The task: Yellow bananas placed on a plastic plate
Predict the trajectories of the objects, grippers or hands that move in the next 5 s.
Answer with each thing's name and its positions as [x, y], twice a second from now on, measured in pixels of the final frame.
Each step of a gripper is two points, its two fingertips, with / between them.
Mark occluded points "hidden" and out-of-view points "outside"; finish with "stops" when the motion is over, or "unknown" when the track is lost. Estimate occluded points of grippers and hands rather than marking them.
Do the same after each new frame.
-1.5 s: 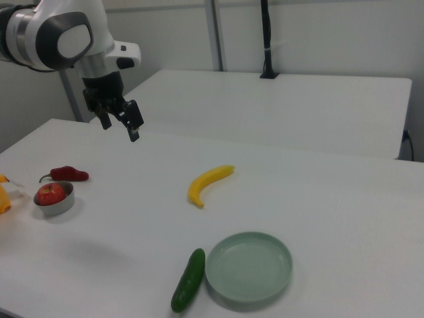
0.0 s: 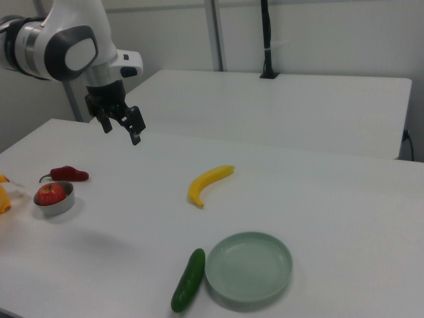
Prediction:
yellow banana: [206, 180] [206, 180] [206, 180] [206, 180] [206, 180] [208, 180] [208, 183] [208, 186] [216, 197] [240, 227] [249, 250]
gripper: [137, 143]/[111, 132] [164, 146]/[140, 136] [192, 178]/[170, 169] [212, 190]/[190, 182] [213, 194]/[195, 190] [210, 192]/[204, 192] [218, 170]/[212, 169] [199, 196]/[193, 196] [217, 218]/[210, 218] [238, 246]/[228, 244] [259, 251]/[231, 246]

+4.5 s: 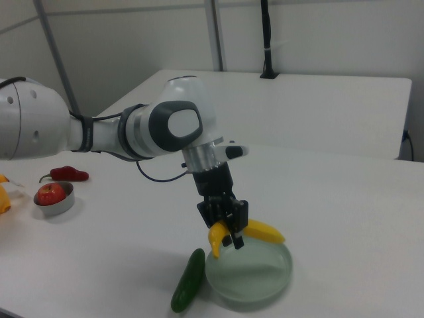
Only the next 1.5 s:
yellow banana: [242, 230] [250, 252] [257, 275] [257, 276]
gripper: [240, 247]/[230, 246] [258, 251]/[231, 246] [251, 231]/[225, 227] [181, 150]/[157, 140]

